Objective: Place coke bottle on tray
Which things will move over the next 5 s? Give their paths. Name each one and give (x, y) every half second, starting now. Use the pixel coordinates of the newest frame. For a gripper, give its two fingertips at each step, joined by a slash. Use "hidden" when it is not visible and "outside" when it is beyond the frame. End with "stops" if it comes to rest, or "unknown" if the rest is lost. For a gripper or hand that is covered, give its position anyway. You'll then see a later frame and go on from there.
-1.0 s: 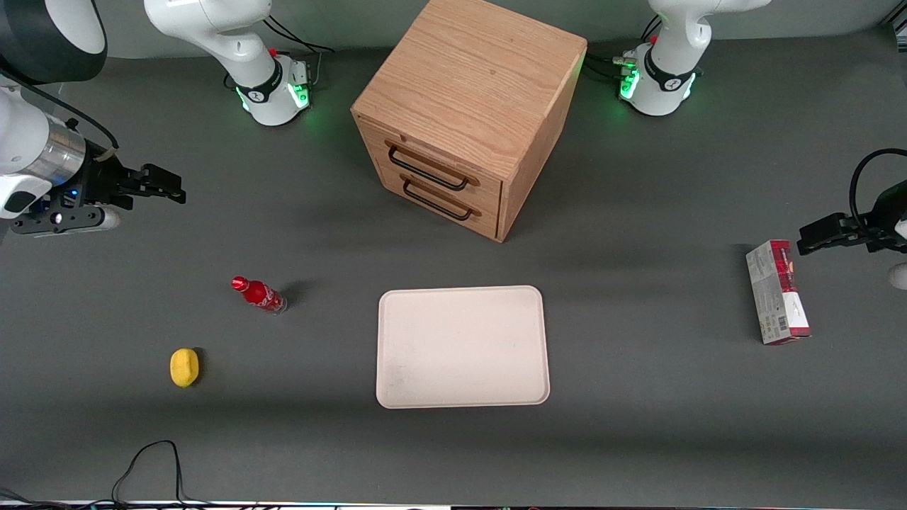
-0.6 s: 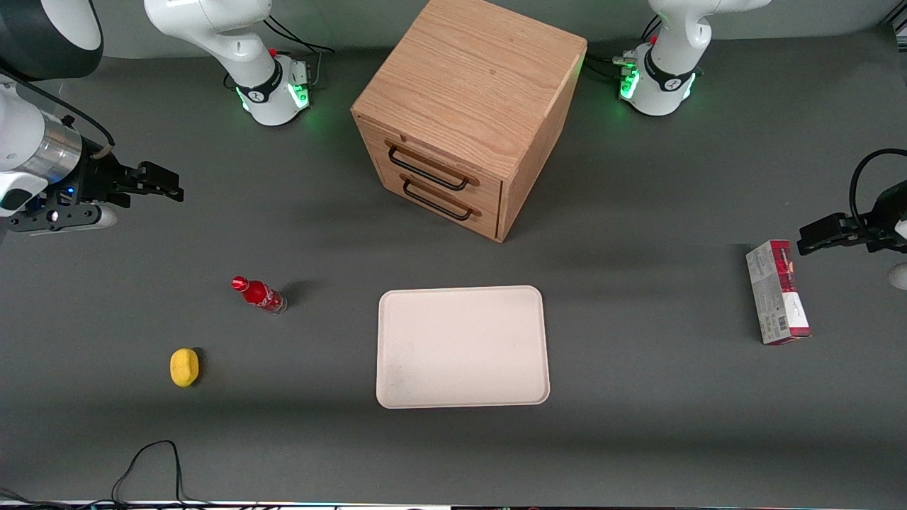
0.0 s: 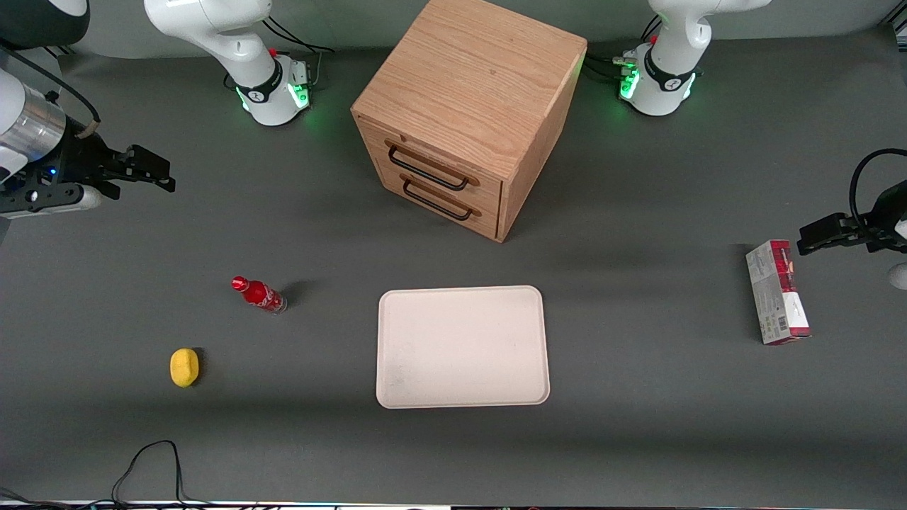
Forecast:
red coke bottle: (259, 295) (259, 295) (259, 295) (259, 295) (259, 295) (259, 295) (259, 295) (259, 295) (259, 295) (253, 291) (235, 281)
gripper: (122, 194)/(173, 188) (128, 192)/(179, 184) (129, 190)/(180, 182) (142, 232)/(193, 225) (181, 263)/(227, 257) (211, 275)/(252, 270) (226, 280)/(266, 274) (227, 281)/(267, 276) (229, 282)/(262, 277) (240, 282)/(252, 280) (227, 279)/(240, 277)

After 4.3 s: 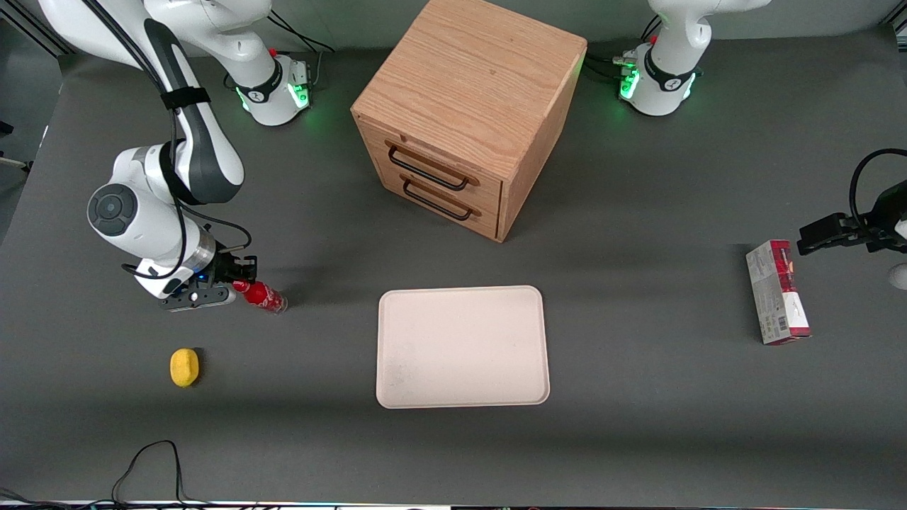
red coke bottle: (259, 295) (241, 285) (222, 275) (238, 283) (327, 330) (374, 361) (386, 371) stops
gripper: (239, 282)/(253, 280) (238, 283)/(250, 281) (190, 262)/(205, 260) (190, 259)/(206, 259) (304, 313)/(319, 315) (365, 346)/(378, 350) (375, 352)/(388, 356) (368, 352)/(393, 360) (346, 340)/(389, 350) (236, 296)/(285, 296) (167, 220)/(217, 212)

